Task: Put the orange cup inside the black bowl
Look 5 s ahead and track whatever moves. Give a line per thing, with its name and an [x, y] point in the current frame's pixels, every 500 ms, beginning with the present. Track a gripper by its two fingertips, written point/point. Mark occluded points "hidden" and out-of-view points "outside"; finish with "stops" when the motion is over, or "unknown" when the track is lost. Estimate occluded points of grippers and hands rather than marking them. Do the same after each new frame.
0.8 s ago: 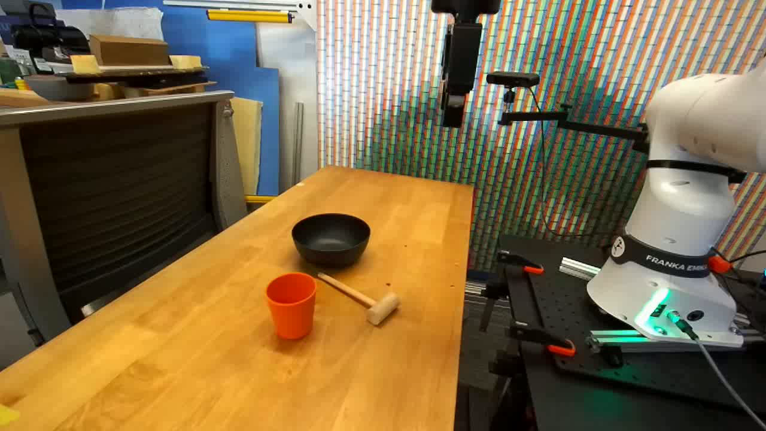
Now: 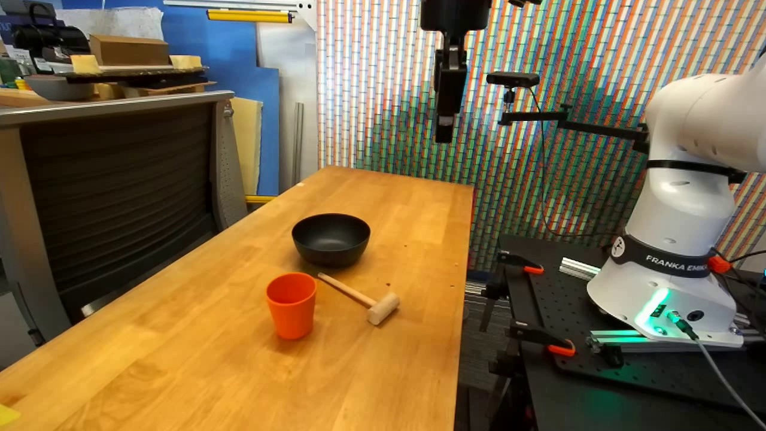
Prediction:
orange cup: [291, 304] [291, 304] [291, 304] [291, 304] [291, 304] [291, 304] [291, 305] [292, 306] [299, 303] [300, 250] [306, 197]
gripper: [441, 135]/[442, 141] [408, 154]/[408, 155] [345, 183]/[345, 193] [303, 217]/[299, 248] [303, 229]/[298, 263] [310, 254]/[304, 287] [313, 266]/[306, 300] [313, 279]/[309, 302] [313, 291]/[312, 295] [301, 239]/[301, 241] [329, 160]/[328, 162]

